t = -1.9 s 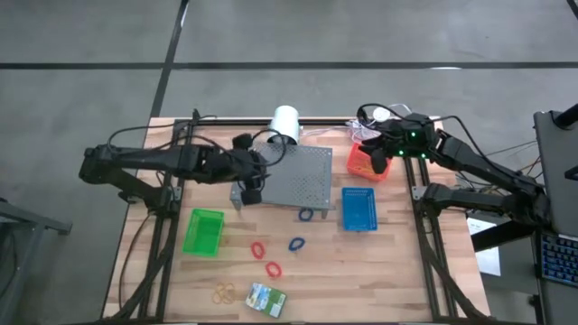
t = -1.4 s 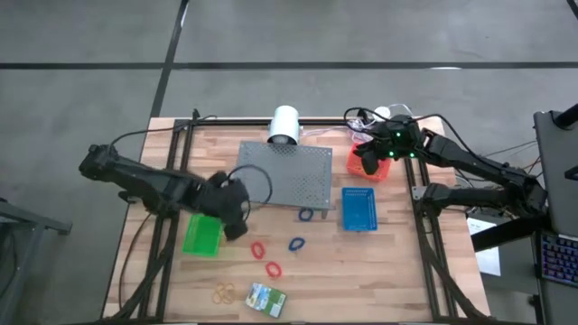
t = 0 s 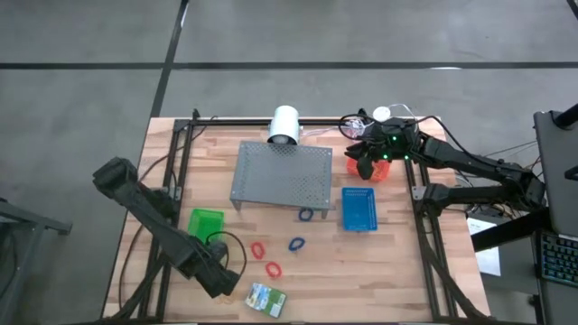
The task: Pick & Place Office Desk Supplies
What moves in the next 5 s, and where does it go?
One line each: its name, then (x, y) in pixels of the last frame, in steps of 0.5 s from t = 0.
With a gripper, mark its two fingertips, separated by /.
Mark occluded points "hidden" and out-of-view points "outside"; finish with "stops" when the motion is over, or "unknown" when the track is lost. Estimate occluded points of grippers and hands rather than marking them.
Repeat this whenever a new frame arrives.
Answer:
bunch of yellow rubber bands: (223, 293) hidden hidden hidden hidden hidden hidden hidden hidden hidden (246, 254)
robot's left gripper: (211, 277)/(219, 282) (215, 288)/(222, 292) (216, 287)/(223, 291) (215, 285)/(221, 289) (214, 284)/(221, 288) (216, 285)/(222, 288) (216, 283)/(219, 285) (217, 284)/(217, 284) (225, 281)/(225, 281) (236, 269)/(236, 269) (243, 251)/(243, 251)

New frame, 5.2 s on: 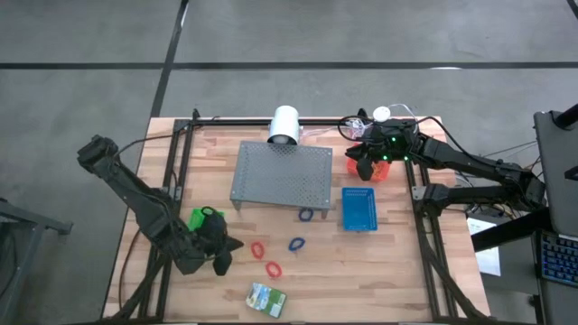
bunch of yellow rubber bands: (246, 254) (249, 223) (254, 195) (270, 176) (282, 155) (296, 152) (317, 150) (330, 149) stops
robot's left gripper: (243, 244)/(243, 244) (244, 223)/(244, 223) (248, 178)/(248, 178) (263, 153)/(263, 153) (277, 142)/(277, 142) (303, 136)/(303, 136) (328, 136)/(328, 136) stops
robot's right gripper: (345, 154)/(346, 152) (345, 154)/(346, 152) (345, 154)/(346, 152) (345, 154)/(346, 152) (343, 156)/(345, 153) (345, 154)/(346, 152) (357, 150)/(358, 148) (366, 151)/(368, 149) (354, 153)/(354, 150) (344, 154)/(344, 150) (336, 151)/(336, 147)

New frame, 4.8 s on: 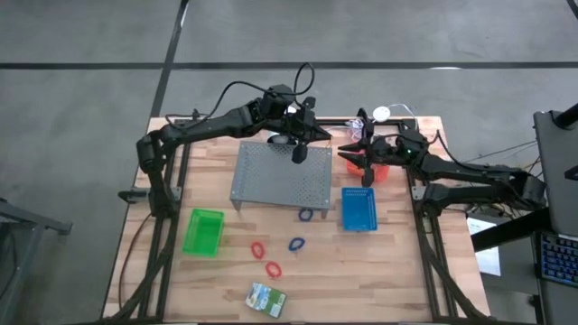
bunch of yellow rubber bands: (330, 149) (329, 149) (328, 149) (327, 150) (327, 151) (326, 152) (333, 152) (340, 152) (353, 152) (363, 157) (366, 160)
robot's left gripper: (331, 138)/(331, 138) (330, 138)/(330, 138) (330, 139)/(330, 139) (329, 139)/(329, 139) (330, 139)/(330, 140) (330, 135)/(329, 143) (329, 133)/(328, 143) (328, 135)/(327, 145) (322, 143)/(321, 152) (320, 153)/(317, 162) (308, 150)/(304, 160)
robot's right gripper: (338, 152)/(338, 148) (330, 149)/(330, 146) (320, 148)/(320, 144) (321, 146)/(321, 146) (321, 147)/(321, 147) (321, 147)/(321, 147) (323, 147)/(323, 147) (338, 142)/(338, 142) (350, 139)/(350, 139) (363, 144)/(363, 144) (366, 148)/(366, 148)

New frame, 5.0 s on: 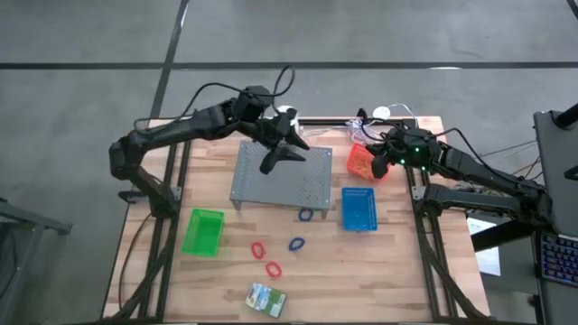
robot's left gripper: (308, 150)/(304, 160) (283, 155)/(279, 167) (269, 162)/(264, 173) stops
robot's right gripper: (366, 148)/(366, 148) (369, 150)/(369, 150) (365, 154)/(365, 154) (367, 162)/(367, 162) (371, 166)/(371, 166) (370, 167)/(370, 167) (369, 166)/(369, 166) (368, 167)/(370, 166) (367, 167)/(372, 165) (367, 161)/(371, 159) (354, 159)/(356, 157)

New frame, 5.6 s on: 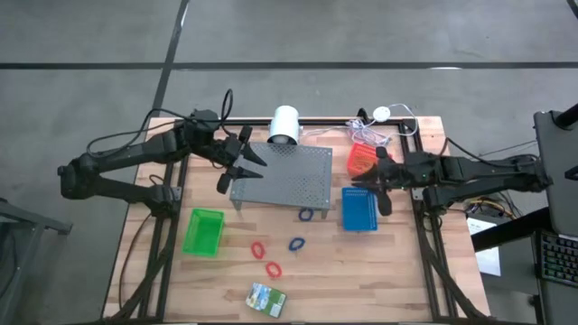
robot's left gripper: (267, 167)/(262, 177) (267, 167)/(262, 177) (266, 168)/(262, 178) (266, 169)/(262, 179) (269, 187)/(265, 199) (259, 205)/(259, 218) (260, 211)/(260, 223) (269, 222)/(269, 234) stops
robot's right gripper: (352, 184)/(352, 181) (357, 190)/(356, 186) (361, 189)/(361, 185) (362, 189)/(362, 185) (367, 189)/(367, 185) (370, 190)/(370, 186) (370, 189)/(370, 186) (371, 187)/(371, 183) (374, 191)/(374, 187) stops

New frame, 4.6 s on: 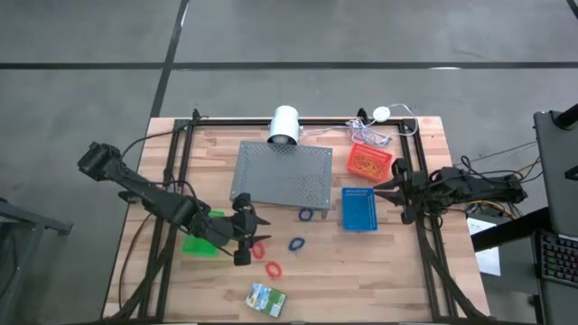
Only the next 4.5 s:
robot's left gripper: (271, 225)/(271, 237) (271, 221)/(272, 233) (274, 222)/(276, 233) (291, 230)/(294, 242) (297, 225)/(302, 235) (304, 222)/(309, 231) (309, 220)/(313, 229) (310, 212)/(314, 221) (306, 210)/(311, 218) (305, 213)/(309, 222)

